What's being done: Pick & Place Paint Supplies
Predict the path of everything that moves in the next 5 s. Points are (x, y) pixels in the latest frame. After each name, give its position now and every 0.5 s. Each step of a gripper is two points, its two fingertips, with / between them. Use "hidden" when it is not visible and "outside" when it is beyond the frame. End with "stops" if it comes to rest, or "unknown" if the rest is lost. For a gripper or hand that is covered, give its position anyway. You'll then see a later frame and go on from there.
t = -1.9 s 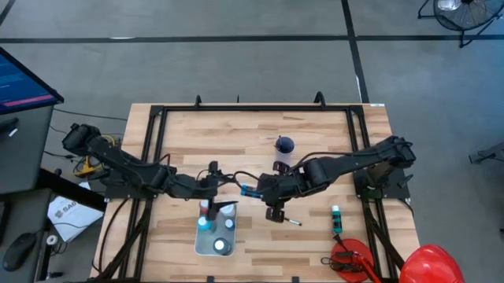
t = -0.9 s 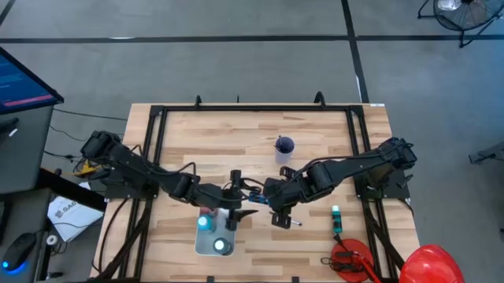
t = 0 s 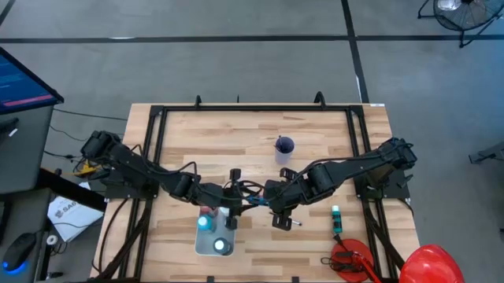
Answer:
blue paint bottle: (261, 200) (260, 200) (259, 200) (258, 200) (258, 202) (253, 204) (233, 201) (213, 199) (210, 195) (212, 194) (213, 192)
robot's left gripper: (259, 196)/(258, 206) (258, 195)/(256, 209) (258, 193)/(257, 208) (258, 196)/(258, 204) (258, 196)/(257, 204) (254, 201)/(253, 209) (224, 189)/(222, 198) (218, 194)/(215, 204) (216, 194)/(213, 204) (219, 192)/(216, 201) (219, 191)/(217, 200)
robot's right gripper: (270, 204)/(271, 197) (269, 204)/(270, 196) (267, 203)/(268, 196) (267, 204)/(268, 196) (263, 204)/(266, 187) (271, 203)/(277, 181) (249, 209)/(255, 186) (231, 189)/(237, 166) (218, 198)/(224, 175) (213, 200)/(217, 176) (217, 196)/(222, 173)

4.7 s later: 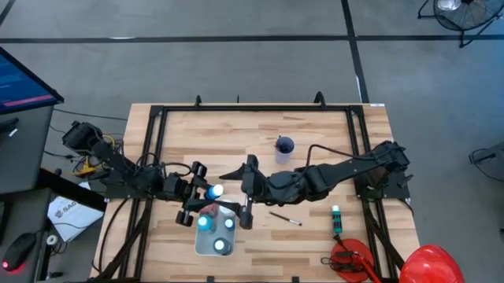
blue paint bottle: (213, 193) (213, 192) (215, 191) (215, 191) (216, 192) (219, 202) (225, 219) (231, 237) (236, 245) (242, 254) (246, 258)
robot's left gripper: (219, 192)/(216, 201) (219, 191)/(217, 200) (219, 191)/(217, 200) (219, 191)/(217, 201) (220, 192)/(217, 201) (223, 179)/(222, 197) (218, 182)/(215, 201) (209, 179)/(209, 196) (199, 220)/(193, 236) (189, 245)/(184, 259) (201, 254)/(198, 268)
robot's right gripper: (215, 199)/(219, 176) (213, 198)/(217, 175) (209, 203)/(212, 181) (209, 201)/(211, 187) (209, 200)/(211, 188) (212, 200)/(214, 189) (214, 204)/(216, 194) (225, 239)/(226, 228) (239, 260)/(239, 249) (242, 264)/(241, 253) (243, 263)/(244, 252)

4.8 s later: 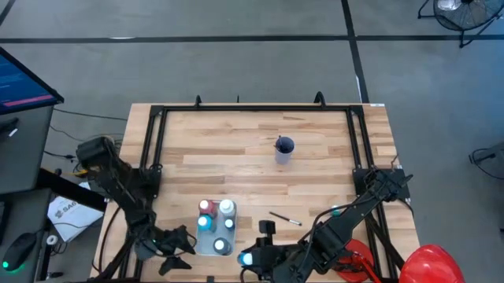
blue paint bottle: (245, 259) (248, 258) (254, 248) (253, 236) (248, 230) (245, 228) (245, 228) (245, 229) hidden hidden hidden
gray tray: (216, 229) (226, 223) (237, 213) (242, 208) stops
red paint bottle: (207, 208) (210, 206) (219, 199) (224, 195) stops
white paint bottle: (228, 208) (229, 199) (236, 189) (240, 185) stops
turquoise paint bottle: (206, 224) (215, 220) (227, 211) (232, 207) stops
small dark blue paint bottle: (229, 224) (236, 213) (246, 201) (250, 196) stops
dark gray paint bottle: (221, 246) (238, 233) (252, 219) (257, 214) stops
robot's left gripper: (194, 254)/(190, 268) (213, 254)/(211, 268) (232, 233)/(231, 247) (230, 237)/(229, 251) (229, 235)/(228, 250) (229, 235)/(228, 250) (229, 236)/(228, 251) (229, 235)/(228, 250) (229, 235)/(228, 250) (229, 235)/(228, 250) (233, 229)/(233, 239)
robot's right gripper: (242, 265)/(242, 253) (245, 262)/(245, 251) (249, 255)/(251, 245) (248, 238)/(252, 230) (242, 225)/(247, 219) stops

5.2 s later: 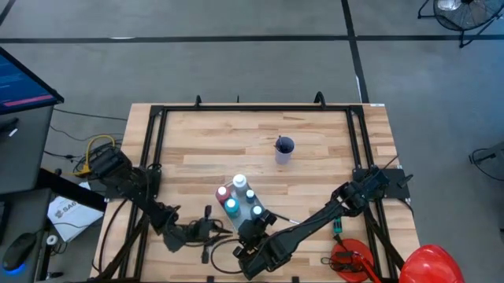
robot's left gripper: (232, 233)/(232, 236) (235, 221)/(235, 221) (242, 216)/(242, 216) (244, 214)/(244, 214) (244, 215)/(244, 215) (244, 215)/(244, 215) (244, 216)/(244, 216) (244, 216)/(244, 216) (244, 215)/(244, 215) (243, 212)/(243, 212) (242, 220)/(242, 220)
robot's right gripper: (242, 229)/(247, 222) (241, 230)/(247, 223) (241, 230)/(246, 223) (241, 230)/(247, 223) (240, 231)/(248, 221) (239, 234)/(248, 222) (237, 237)/(244, 225) (239, 230)/(247, 217) (243, 222)/(250, 208) (246, 219)/(253, 206) (247, 221)/(255, 207)

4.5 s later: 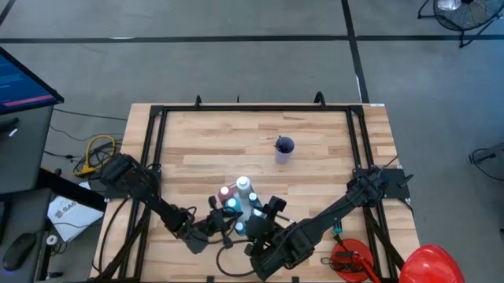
robot's left gripper: (243, 212)/(243, 212) (242, 220)/(242, 220) (235, 244)/(235, 244) (233, 247)/(233, 247) (230, 251)/(230, 251) (229, 253)/(229, 253) (229, 253)/(229, 253) (229, 253)/(229, 253) (229, 252)/(229, 252) (230, 250)/(230, 250) (231, 244)/(231, 244)
robot's right gripper: (246, 219)/(253, 206) (247, 221)/(255, 207) (253, 235)/(260, 220) (253, 233)/(260, 220) (242, 254)/(245, 238) (244, 258)/(246, 243) (241, 267)/(241, 251) outside/(236, 268) (242, 279)/(242, 262) (269, 242)/(270, 226) (274, 206)/(278, 194)

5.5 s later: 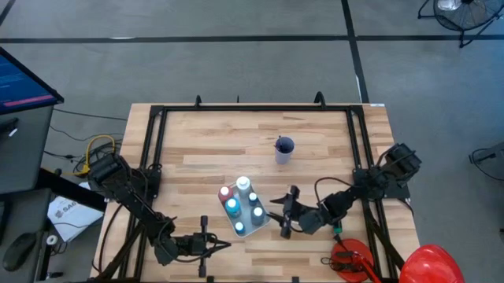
blue paint bottle: (239, 229) (239, 229) (237, 230) (232, 230) (227, 230) (222, 231) stops
gray tray: (244, 210) (244, 210) (243, 211) (241, 212) (238, 214) (234, 216) stops
white paint bottle: (244, 186) (244, 186) (245, 187) (247, 191) (248, 194) stops
small dark blue paint bottle: (253, 199) (253, 199) (253, 200) (251, 205) (250, 210) (247, 213) stops
dark gray paint bottle: (257, 215) (257, 215) (256, 217) (250, 222) (245, 227) (239, 230) stops
robot's right gripper: (267, 215)/(271, 203) (268, 211)/(272, 199) (266, 214)/(270, 203) (265, 219)/(268, 207) (262, 221)/(265, 209) (250, 230)/(252, 217) (259, 231)/(261, 218) (269, 242)/(270, 229) (290, 223)/(296, 212) (301, 228)/(305, 217) (294, 229)/(298, 218)

